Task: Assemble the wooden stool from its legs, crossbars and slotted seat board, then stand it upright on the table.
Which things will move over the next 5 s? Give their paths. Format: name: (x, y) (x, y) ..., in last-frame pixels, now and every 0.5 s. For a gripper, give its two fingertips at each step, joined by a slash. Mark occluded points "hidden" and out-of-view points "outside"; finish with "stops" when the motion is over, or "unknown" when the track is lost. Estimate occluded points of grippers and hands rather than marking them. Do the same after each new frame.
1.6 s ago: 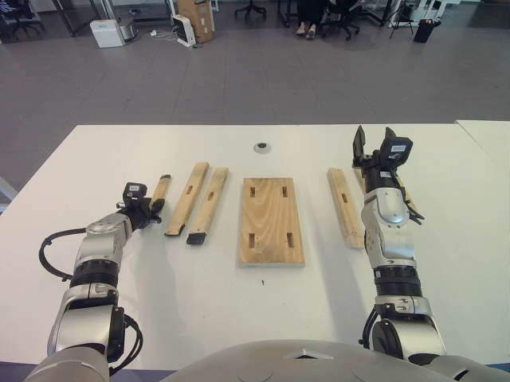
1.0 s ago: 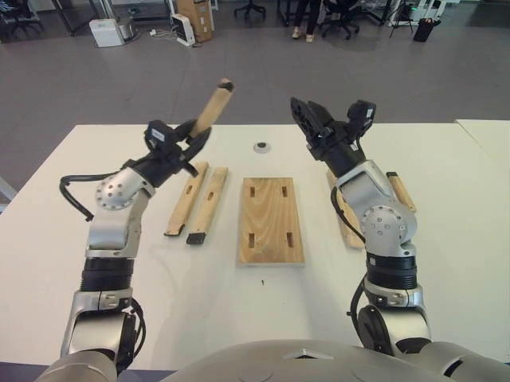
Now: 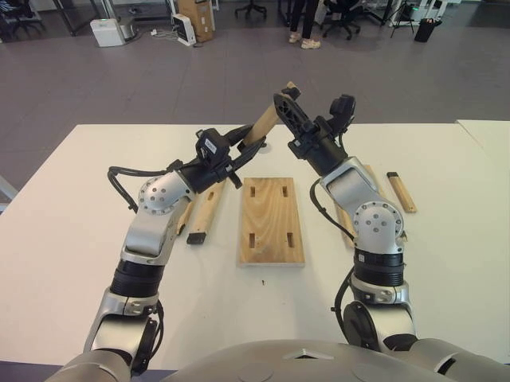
short wooden crossbar: (269, 119) (298, 140) (326, 160) (355, 181) (365, 180) (362, 181) (353, 183) (355, 184) (359, 186) (361, 185) (354, 185)
left gripper: (253, 125)/(266, 137) (226, 125)/(241, 135) (198, 126)/(217, 133) (171, 127)/(192, 131) (176, 131)/(197, 136) (178, 135)/(199, 140) (180, 137)/(201, 142) (179, 140)/(200, 144) (177, 145)/(199, 148) (181, 146)/(202, 150) (181, 148)/(202, 151)
right gripper: (274, 95)/(282, 94) (303, 119)/(311, 118) (332, 144)/(339, 142) (360, 168)/(368, 166) (371, 164)/(379, 163) (366, 166)/(374, 164) (353, 168)/(362, 166) (354, 169)/(363, 168) (357, 174)/(366, 170) (359, 173)/(368, 169) (352, 170)/(361, 167)

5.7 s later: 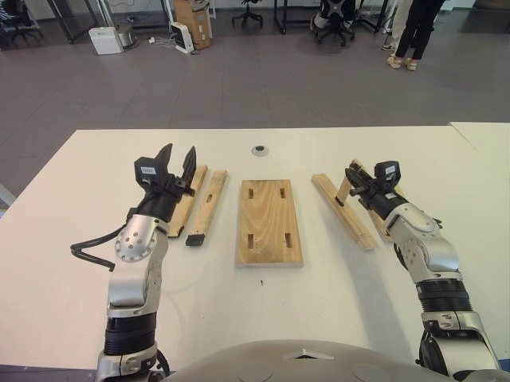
short wooden crossbar: (347, 183) (334, 197) (321, 210) (311, 221) (312, 220) (314, 219) (314, 206) (318, 150) (331, 117) (288, 113) (273, 118)
left gripper: (171, 143)/(194, 146) (170, 144)/(192, 147) (168, 146)/(190, 148) (167, 146)/(189, 149) (167, 146)/(190, 148) (168, 145)/(191, 148) (168, 144)/(191, 147) (171, 141)/(194, 144) (203, 142)/(224, 151) (257, 146)/(275, 163) (266, 144)/(283, 159)
right gripper: (345, 169)/(354, 166) (331, 185)/(343, 179) (317, 200)/(333, 193) (306, 213)/(324, 205) (308, 217)/(324, 209) (311, 220)/(324, 213) (313, 210)/(323, 204) (319, 150)/(325, 150) (332, 114)/(337, 113) (286, 112)/(291, 112) (271, 118)/(275, 117)

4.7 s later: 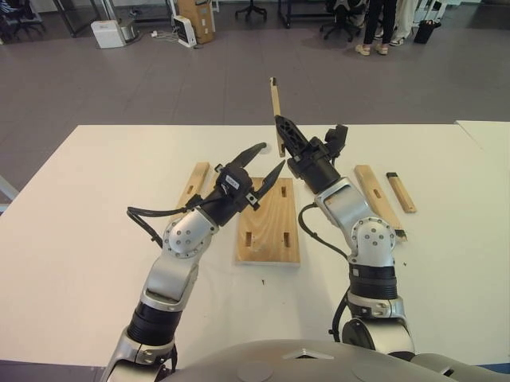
short wooden crossbar: (277, 117) (270, 119) (276, 122) (273, 120) (269, 119) (251, 128) (240, 139) (254, 155) (268, 171) stops
left gripper: (266, 143)/(285, 160) (266, 144)/(281, 158) (236, 136)/(257, 145) (253, 137)/(273, 149) (252, 133)/(269, 141) (239, 135)/(249, 142) (232, 140)/(237, 146) (251, 155)/(254, 160) (271, 170)/(271, 175) (275, 172)/(275, 177) (277, 172)/(277, 177)
right gripper: (275, 116)/(280, 115) (268, 119)/(273, 119) (270, 123)/(276, 123) (269, 123)/(274, 123) (265, 120)/(271, 121) (276, 124)/(288, 124) (284, 132)/(299, 129) (278, 154)/(286, 142) (272, 176)/(274, 154) (266, 178)/(266, 164) (262, 176)/(262, 170)

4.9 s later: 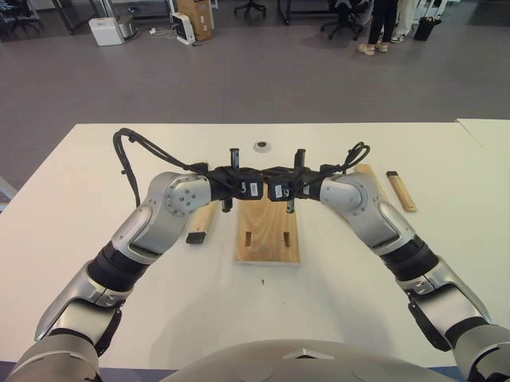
short wooden crossbar: (269, 174) (272, 175) (307, 164) (335, 161) (345, 170) (352, 177) (352, 180) (352, 183) (349, 186) stops
left gripper: (275, 172)/(275, 177) (285, 170)/(283, 180) (249, 107)/(253, 122) (217, 77)/(227, 92) (207, 97)/(219, 107) (201, 113)/(215, 119) (208, 116)/(223, 122) (216, 119)/(230, 125) (220, 119)/(234, 126) stops
right gripper: (261, 176)/(261, 170) (263, 176)/(263, 171) (291, 161)/(294, 155) (317, 154)/(322, 149) (329, 160)/(335, 157) (340, 166)/(346, 163) (340, 168)/(347, 165) (341, 170)/(347, 167) (337, 174)/(343, 171) (335, 178)/(341, 175) (339, 178)/(345, 175)

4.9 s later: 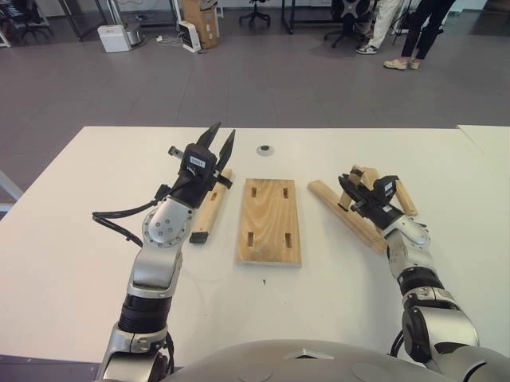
short wooden crossbar: (351, 189) (355, 192) (355, 191) (355, 191) (354, 191) (353, 193) (356, 197) (359, 199) (356, 192) (350, 118) (338, 91)
slotted wooden leg: (347, 216) (348, 218) (349, 218) (349, 219) (349, 219) (350, 220) (353, 224) (355, 227) (348, 220) (308, 146) (280, 122)
left gripper: (221, 122)/(235, 129) (222, 118)/(236, 127) (225, 119)/(239, 128) (228, 121)/(242, 129) (229, 122)/(244, 130) (224, 122)/(239, 130) (221, 125)/(236, 133) (218, 130)/(233, 137) (212, 137)/(227, 143) (229, 117)/(241, 121) (252, 103)/(264, 104)
right gripper: (338, 177)/(344, 174) (343, 179)/(350, 177) (343, 179)/(350, 176) (343, 178)/(350, 176) (342, 181)/(351, 178) (337, 199)/(357, 194) (338, 208)/(360, 201) (340, 216)/(362, 209) (338, 222)/(356, 216) (308, 159)/(323, 155) (288, 146)/(300, 138)

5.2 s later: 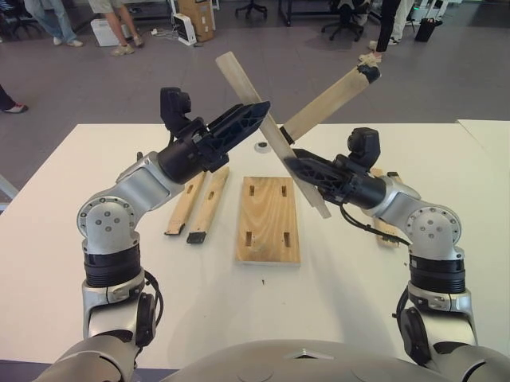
short wooden crossbar: (330, 101) (319, 110) (286, 123) (272, 178) (274, 200) (275, 212) (276, 217) (283, 189) (289, 196) stops
slotted wooden leg: (273, 135) (266, 144) (240, 150) (222, 187) (226, 201) (229, 211) (233, 216) (244, 198) (249, 204) stops
slotted wooden seat board: (268, 220) (268, 220) (268, 220) (268, 220) (268, 220) (269, 221) (270, 223) (268, 206) (271, 207) (270, 207) (275, 208)
left gripper: (257, 104)/(270, 103) (255, 114)/(265, 115) (233, 126)/(241, 130) (226, 165)/(229, 185) (232, 182)/(234, 204) (237, 194)/(238, 216) (240, 201)/(240, 223) (244, 185)/(252, 204) (235, 208)/(244, 232) (199, 216)/(222, 220) (196, 216)/(212, 221)
right gripper: (284, 159)/(294, 149) (284, 164)/(292, 154) (295, 147)/(301, 143) (327, 139)/(337, 139) (325, 144)/(335, 144) (323, 147)/(334, 148) (322, 150)/(333, 151) (320, 152)/(331, 152) (321, 150)/(332, 151) (317, 156)/(329, 158) (319, 156)/(331, 157)

